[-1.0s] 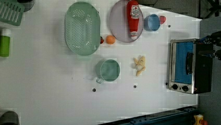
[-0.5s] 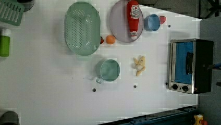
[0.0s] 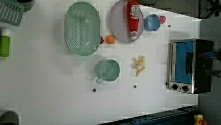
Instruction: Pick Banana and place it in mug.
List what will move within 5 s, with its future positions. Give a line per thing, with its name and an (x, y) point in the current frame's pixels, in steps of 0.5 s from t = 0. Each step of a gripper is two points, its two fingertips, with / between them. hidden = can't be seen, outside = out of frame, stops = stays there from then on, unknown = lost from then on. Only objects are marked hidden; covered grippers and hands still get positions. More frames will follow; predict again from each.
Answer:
peeled yellow toy banana: (140, 66) (140, 66) (140, 66) (140, 65) (140, 65) (144, 62) (161, 64) (192, 66) (185, 67) (142, 81) (121, 79)
black two-finger gripper: (198, 56)/(204, 72) (156, 66)/(166, 77) (147, 60)/(156, 70) (141, 62)/(149, 71) (135, 65)/(143, 72) (140, 63)/(147, 68) (155, 64)/(164, 70) (185, 66)/(197, 74) (177, 68)/(189, 76) (134, 81)/(145, 89) (114, 79)/(123, 86)

